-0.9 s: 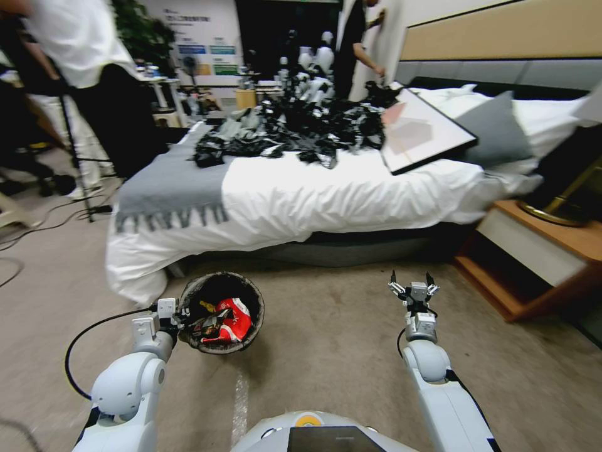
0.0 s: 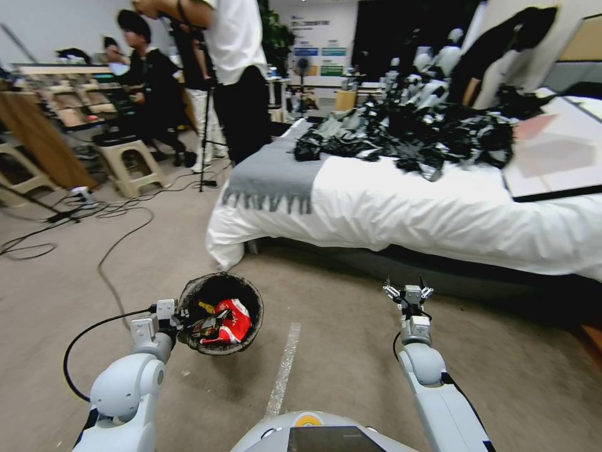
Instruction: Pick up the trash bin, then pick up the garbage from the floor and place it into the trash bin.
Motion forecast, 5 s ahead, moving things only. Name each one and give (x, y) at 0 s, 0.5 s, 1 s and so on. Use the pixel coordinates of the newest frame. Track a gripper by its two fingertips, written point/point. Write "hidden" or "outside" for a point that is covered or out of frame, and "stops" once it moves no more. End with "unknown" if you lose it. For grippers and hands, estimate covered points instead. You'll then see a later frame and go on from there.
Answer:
white trash bin with black liner: (220, 314) (219, 314) (219, 314) (212, 313) (205, 317) (199, 325) (193, 329) stops
robot's left gripper: (186, 304)/(186, 304) (186, 304)/(186, 304) (185, 305)/(185, 304) (182, 303)/(182, 303) (172, 313)/(172, 313) (167, 333)/(167, 333) (163, 344)/(163, 344) (147, 348)/(163, 337) (119, 310)/(159, 292) (152, 262)/(194, 261) (164, 281)/(203, 278)
robot's right gripper: (419, 276)/(387, 275) (418, 276)/(386, 276) (414, 278)/(383, 277) (412, 279)/(381, 279) (409, 282)/(378, 282) (408, 284)/(378, 284) (407, 285)/(376, 285) (407, 286)/(376, 286) (406, 285)/(376, 285) (413, 278)/(380, 275) (415, 280)/(382, 277)

